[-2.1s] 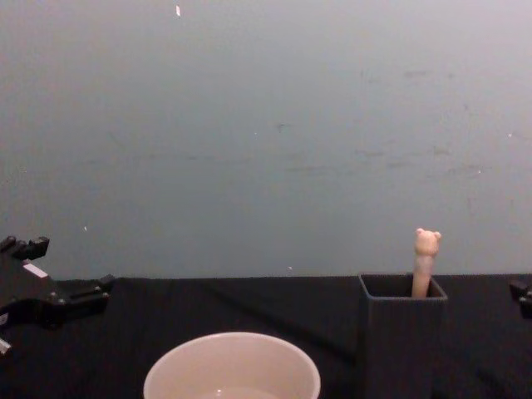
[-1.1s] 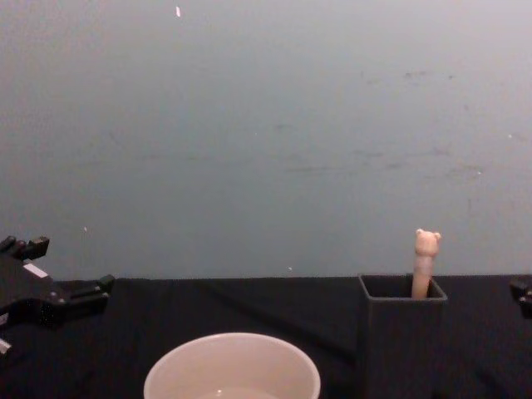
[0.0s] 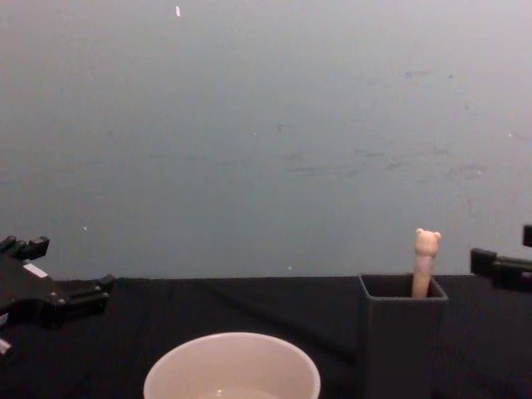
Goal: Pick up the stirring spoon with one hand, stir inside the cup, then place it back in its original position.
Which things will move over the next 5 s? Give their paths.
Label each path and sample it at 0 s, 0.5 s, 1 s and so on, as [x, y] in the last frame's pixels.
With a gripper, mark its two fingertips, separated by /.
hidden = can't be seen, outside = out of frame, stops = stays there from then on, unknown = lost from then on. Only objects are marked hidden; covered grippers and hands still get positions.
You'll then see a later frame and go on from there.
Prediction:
metal spoon with bear-shaped handle: [417, 313] [417, 313] [417, 313] [417, 313] [417, 313] [417, 313] [417, 313] [419, 312] [420, 312] [419, 305] [423, 259]
robot's right gripper: [476, 260]/[527, 234] [438, 261]/[487, 239] [410, 263]/[457, 242] [395, 261]/[443, 241] [395, 263]/[442, 243] [395, 262]/[442, 242] [402, 258]/[433, 245] [416, 254]/[426, 250] [416, 254]/[426, 250] [416, 245]/[426, 241] [429, 188]/[439, 186]

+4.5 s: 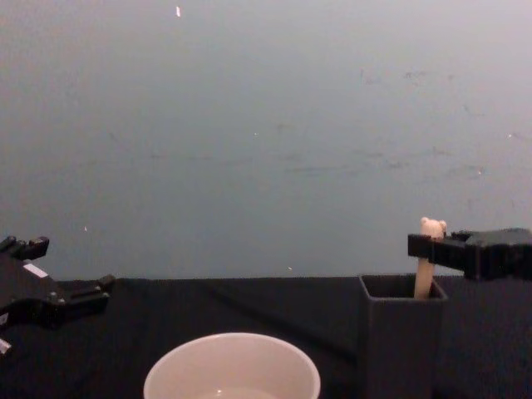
metal spoon with bear-shaped handle: [419, 305] [423, 259] [420, 199] [393, 174] [354, 202] [313, 244] [280, 278] [253, 309] [226, 339] [233, 325] [274, 322]
robot's right gripper: [416, 245]/[426, 241] [429, 188]/[439, 186] [433, 128]/[444, 129] [413, 91]/[424, 94] [364, 133]/[374, 135] [319, 163]/[331, 162] [285, 213]/[296, 209] [251, 254]/[263, 247] [218, 271]/[232, 264] [220, 259]/[233, 253] [269, 255]/[281, 249]

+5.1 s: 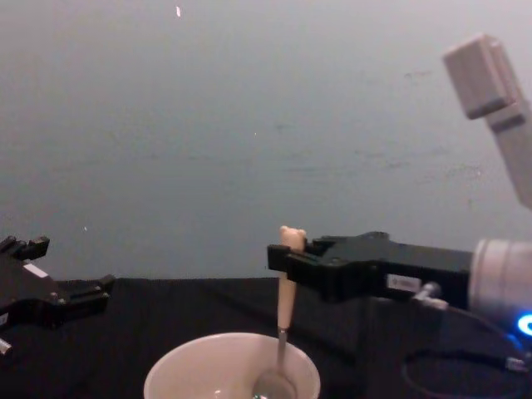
metal spoon with bear-shaped handle: [283, 322] [268, 346] [230, 339] [231, 324] [254, 338] [266, 349] [240, 342] [237, 333] [264, 334] [273, 341] [268, 332]
robot's right gripper: [276, 255]/[287, 249] [260, 283]/[272, 275] [217, 267]/[230, 260] [226, 251]/[239, 245] [267, 265]/[279, 257] [255, 286]/[266, 278] [217, 280]/[229, 272] [225, 267]/[237, 260] [262, 263]/[273, 256] [246, 280]/[257, 273] [197, 266]/[211, 259]

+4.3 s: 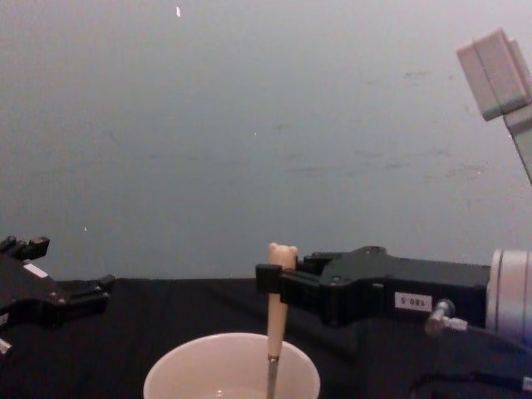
metal spoon with bear-shaped handle: [274, 345] [270, 336] [266, 327] [262, 318] [254, 349] [211, 352] [252, 322] [244, 329] [237, 337] [239, 316] [267, 270]
robot's right gripper: [265, 275]/[276, 268] [210, 276]/[223, 269] [204, 248]/[218, 242] [252, 251]/[264, 245] [244, 279]/[256, 272] [200, 285]/[213, 278] [243, 257]/[255, 253] [270, 273]/[282, 267] [247, 284]/[259, 278] [244, 243]/[257, 240] [272, 203]/[284, 202]

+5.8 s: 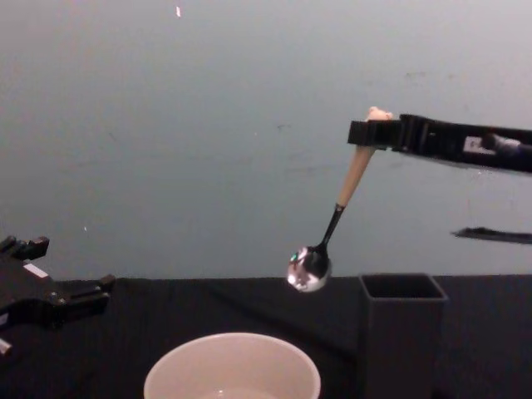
metal spoon with bear-shaped handle: [342, 201] [378, 174] [405, 173] [431, 175] [440, 200] [432, 240] [424, 269] [420, 289] [417, 307] [417, 309] [418, 311]
robot's right gripper: [359, 135]/[371, 138] [402, 106]/[413, 111] [436, 103]/[447, 108] [460, 104]/[470, 108] [464, 128]/[475, 132] [447, 167]/[458, 169] [429, 217]/[441, 216] [420, 239]/[431, 238] [419, 251]/[431, 249] [420, 251]/[432, 249] [408, 251]/[438, 246]

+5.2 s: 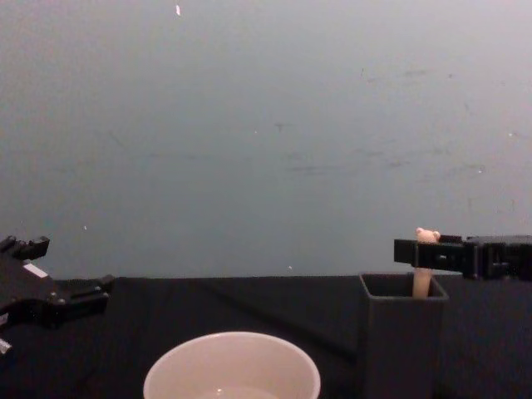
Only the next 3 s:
robot's right gripper: [402, 252]/[443, 245] [413, 187]/[472, 186] [470, 199]/outside [479, 300]/outside stops

